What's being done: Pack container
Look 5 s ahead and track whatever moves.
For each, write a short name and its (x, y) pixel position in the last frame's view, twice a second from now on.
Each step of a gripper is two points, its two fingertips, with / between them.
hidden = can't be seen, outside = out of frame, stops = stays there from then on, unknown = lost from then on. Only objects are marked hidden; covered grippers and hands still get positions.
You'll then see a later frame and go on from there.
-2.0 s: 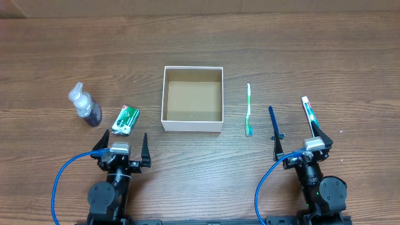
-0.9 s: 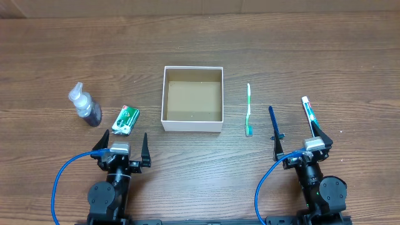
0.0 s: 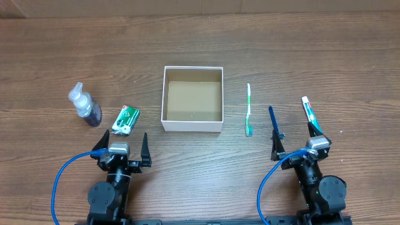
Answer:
clear pump bottle with dark liquid: (86, 106) (86, 106) hidden (86, 106) (86, 106) (87, 106) (92, 100) (100, 72) (150, 60) (190, 66) (206, 77)
left gripper: (108, 129)/(146, 133) (89, 131)/(132, 130) (70, 122)/(126, 121) (31, 109)/(80, 96) (48, 96)/(89, 91) (67, 101)/(99, 97) (79, 97)/(97, 94) (89, 72)/(110, 71) (139, 58)/(160, 60) (180, 61)/(199, 64) (197, 71)/(215, 74)
right gripper: (274, 130)/(309, 122) (277, 121)/(314, 119) (273, 115)/(321, 116) (273, 114)/(321, 116) (272, 114)/(321, 116) (272, 113)/(318, 116) (272, 112)/(317, 116) (279, 112)/(324, 119) stops

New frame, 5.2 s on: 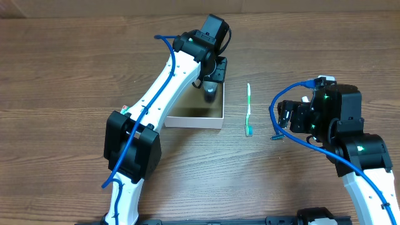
green soap packet: (126, 120) (126, 120) (126, 120) (126, 120) (126, 120) (138, 114) (157, 102) (176, 90) (184, 87) stops
left gripper: (204, 75)/(221, 78) (137, 75)/(170, 74) (70, 75)/(119, 70) (100, 104)/(136, 105) (114, 115)/(138, 117) (129, 108)/(147, 110) (148, 96)/(166, 98) (167, 84)/(185, 87) (142, 78)/(175, 79) (94, 78)/(147, 76) (80, 84)/(134, 79)
right gripper: (281, 112)/(326, 121) (281, 112)/(326, 121) (281, 112)/(326, 121) (281, 112)/(326, 121) (281, 112)/(326, 121) (281, 112)/(326, 121) (281, 112)/(326, 121) (281, 112)/(326, 121) (280, 112)/(325, 120) (276, 112)/(318, 118) (262, 114)/(294, 116)

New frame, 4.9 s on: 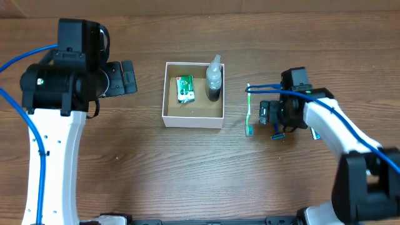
blue razor: (275, 123) (275, 123) (275, 123) (274, 120) (247, 72) (188, 79) hidden (176, 106) stops
left gripper: (80, 84)/(133, 79) (82, 84)/(135, 78) (82, 84)/(136, 78) (82, 84)/(136, 78) (76, 83)/(129, 75) (50, 85)/(100, 70) (52, 86)/(102, 72) stops
right gripper: (262, 114)/(295, 116) (264, 116)/(288, 117) (271, 116)/(279, 117) (271, 114)/(278, 115) (244, 77)/(251, 76) (184, 91)/(191, 88) (182, 94)/(195, 93) (226, 72)/(262, 70) (240, 90)/(271, 90) (236, 101)/(264, 102) (244, 102)/(258, 102)

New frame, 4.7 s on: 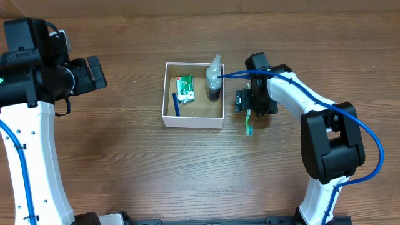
green and white toothbrush: (249, 110) (252, 111) (244, 81) (225, 69) (194, 88) (202, 94) stops
teal toothpaste tube: hidden hidden hidden hidden (312, 117) (312, 117) (312, 117) (312, 117) (312, 117) (310, 118) (308, 105)
right gripper: (238, 102)/(263, 103) (248, 102)/(254, 102) (240, 84)/(247, 84) (222, 77)/(229, 77) (190, 91)/(200, 88) (204, 94)/(227, 90) (257, 97)/(284, 97) (299, 101)/(328, 104) (300, 106)/(321, 108) (307, 106)/(315, 107) (307, 92)/(315, 94)

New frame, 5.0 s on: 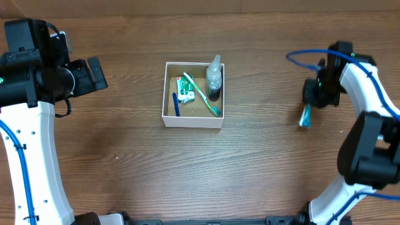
teal toothpaste tube: (308, 105) hidden (199, 104) stops
left gripper: (53, 88)/(103, 74) (53, 88)/(103, 75) (53, 88)/(103, 76) (75, 75)/(128, 71) (94, 69)/(146, 71) (95, 116)/(142, 117) (96, 147)/(141, 149) (97, 162)/(142, 163) (97, 162)/(142, 163) (97, 162)/(142, 163) (100, 155)/(143, 157)
right gripper: (307, 92)/(315, 94) (204, 94)/(212, 88) (191, 101)/(198, 96) (264, 62)/(300, 65) (299, 58)/(342, 67) (295, 106)/(335, 113) (292, 130)/(330, 134) (292, 130)/(330, 130) (286, 127)/(322, 125) (282, 126)/(317, 122) (282, 126)/(317, 122)

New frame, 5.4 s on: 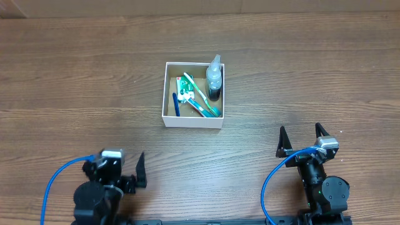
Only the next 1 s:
left gripper: (102, 149)/(143, 152) (111, 128)/(149, 136) (112, 126)/(149, 135)

